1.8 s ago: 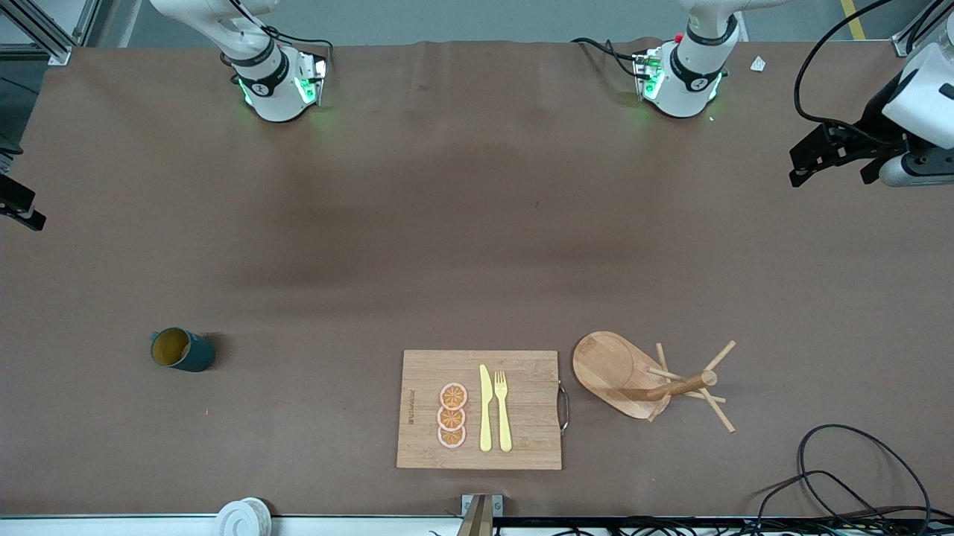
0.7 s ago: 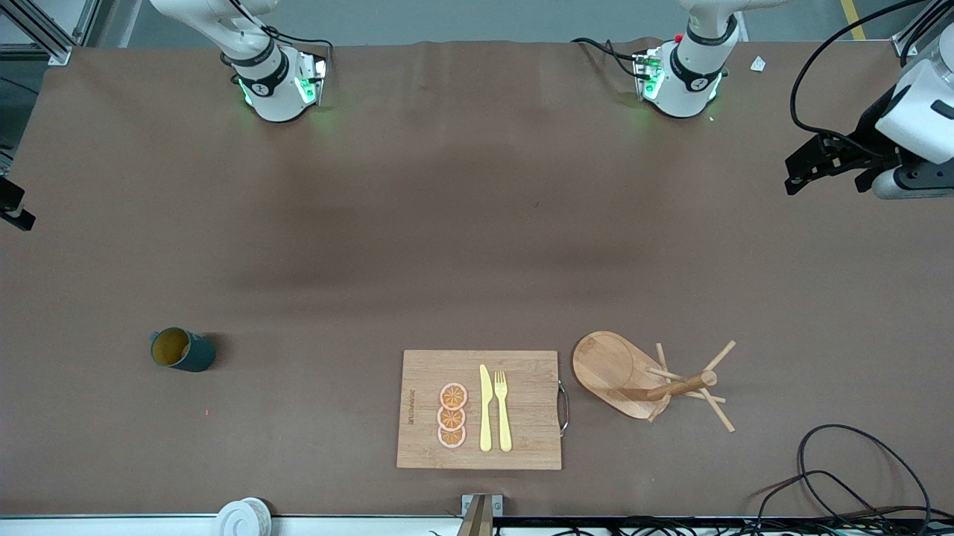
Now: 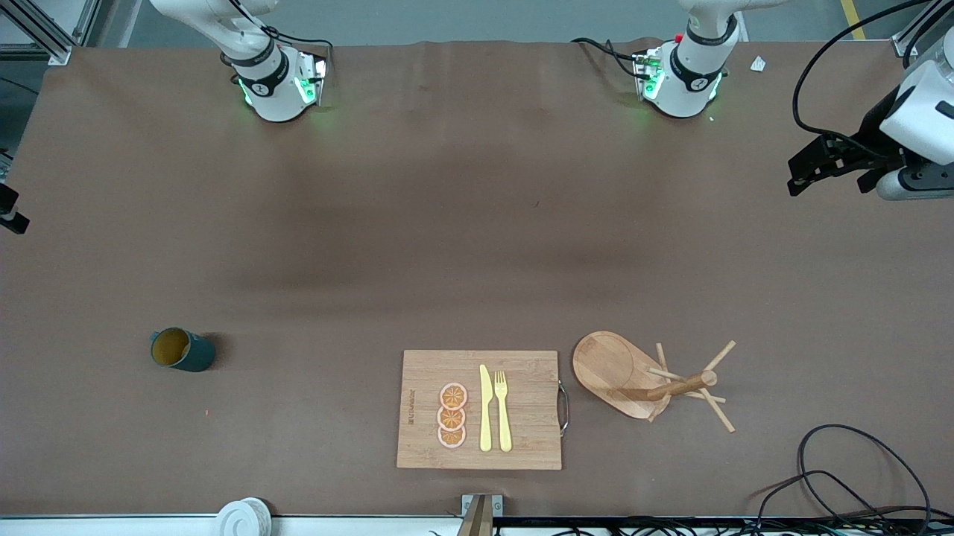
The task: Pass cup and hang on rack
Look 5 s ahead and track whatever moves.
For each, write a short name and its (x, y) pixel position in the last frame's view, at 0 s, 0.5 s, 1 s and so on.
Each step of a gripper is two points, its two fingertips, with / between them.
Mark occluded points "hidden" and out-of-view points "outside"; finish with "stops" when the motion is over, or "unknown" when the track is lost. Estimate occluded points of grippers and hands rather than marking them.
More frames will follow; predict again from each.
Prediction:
dark teal cup: (183, 350) (183, 350) (183, 350) (183, 350) (183, 350) (186, 350) (222, 345) (258, 341) (382, 306) (468, 283) (487, 280)
robot's left gripper: (793, 191)/(857, 188) (798, 191)/(863, 187) (802, 186)/(867, 182) (799, 185)/(865, 181) (798, 186)/(864, 182) (798, 186)/(863, 183) (797, 186)/(862, 183) (799, 187)/(864, 183) (797, 195)/(862, 191) (783, 199)/(845, 192) (765, 207)/(826, 200)
robot's right gripper: outside/(22, 228) outside/(27, 230) outside/(37, 236) (46, 279)/(109, 273) (116, 328)/(167, 325) (166, 352)/(204, 353) (183, 354)/(189, 354) (227, 351)/(228, 351) (399, 306)/(401, 306) (494, 279)/(496, 280) (451, 290)/(475, 300)

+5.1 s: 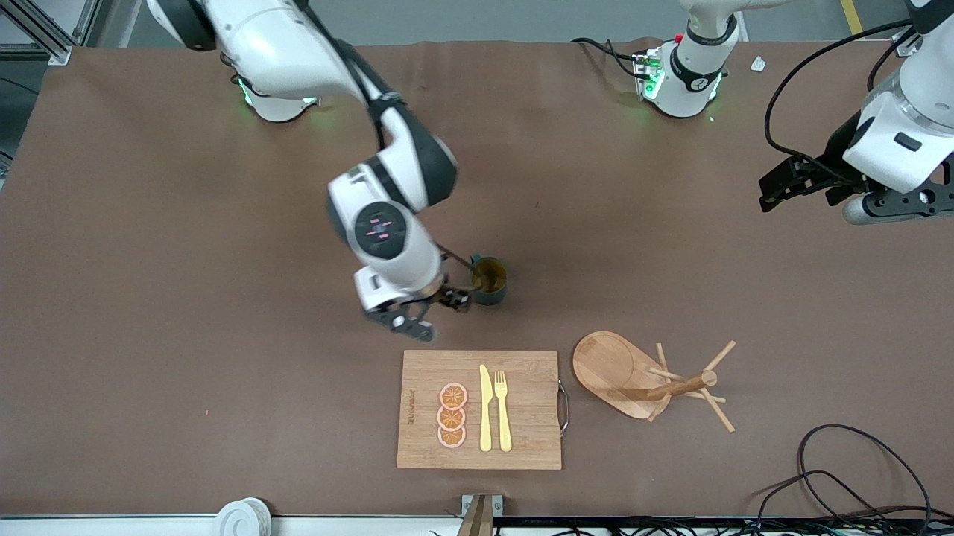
dark teal cup: (487, 280) (487, 280) (487, 280) (487, 280) (487, 280) (487, 280) (487, 280) (484, 284) (504, 291) (532, 298) (569, 307)
robot's left gripper: (764, 207)/(826, 201) (662, 212)/(721, 204) (549, 206)/(599, 197) (505, 217)/(545, 200) (469, 247)/(503, 233) (465, 258)/(494, 247) (470, 266)/(492, 258) (473, 269)/(481, 266) (466, 281)/(474, 276) (492, 284)/(500, 276) (568, 295)/(573, 285)
robot's right gripper: (422, 296)/(454, 309) (232, 325)/(283, 337) (111, 292)/(167, 299) (70, 232)/(130, 233) (57, 215)/(120, 216) (46, 222)/(111, 222) (26, 223)/(91, 225) (21, 223)/(88, 225) (21, 225)/(88, 227) (16, 224)/(83, 226) (3, 223)/(73, 225)

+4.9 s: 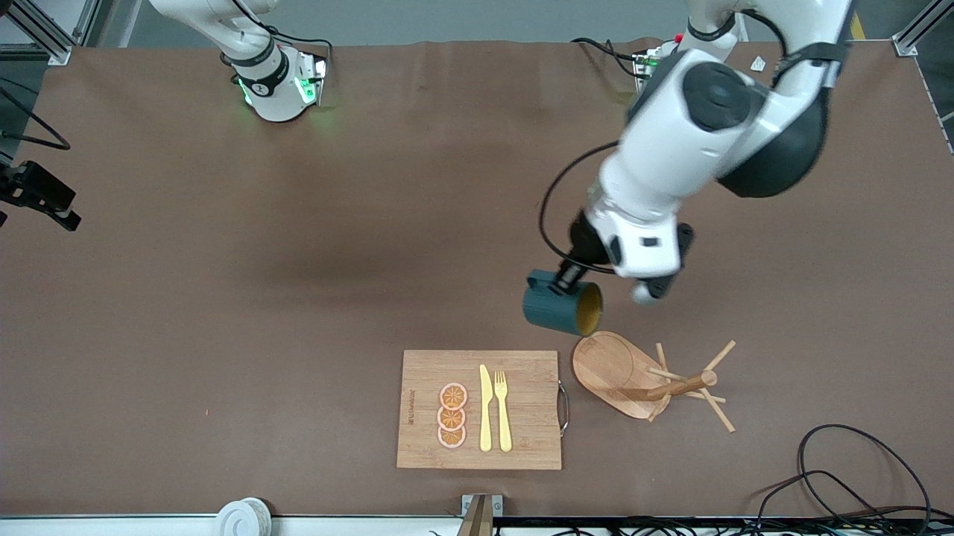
dark teal cup: (562, 305) (606, 317) (624, 344) (629, 356) (655, 371) (653, 379) stops
robot's left gripper: (554, 290)/(560, 281) (615, 309)/(618, 298) (648, 341)/(647, 329) (651, 355)/(650, 342) (681, 371)/(679, 359) (682, 381)/(679, 366) (692, 397)/(681, 345) (684, 363)/(693, 315) (748, 313)/(794, 286) (809, 246)/(873, 230) (816, 187)/(879, 179)
robot's right gripper: (4, 223)/(73, 225) outside/(65, 224) outside/(69, 229) (6, 231)/(75, 234) (15, 236)/(83, 239) outside/(68, 238) outside/(66, 238) outside/(65, 238) outside/(63, 247) outside/(66, 248) (13, 234)/(81, 237)

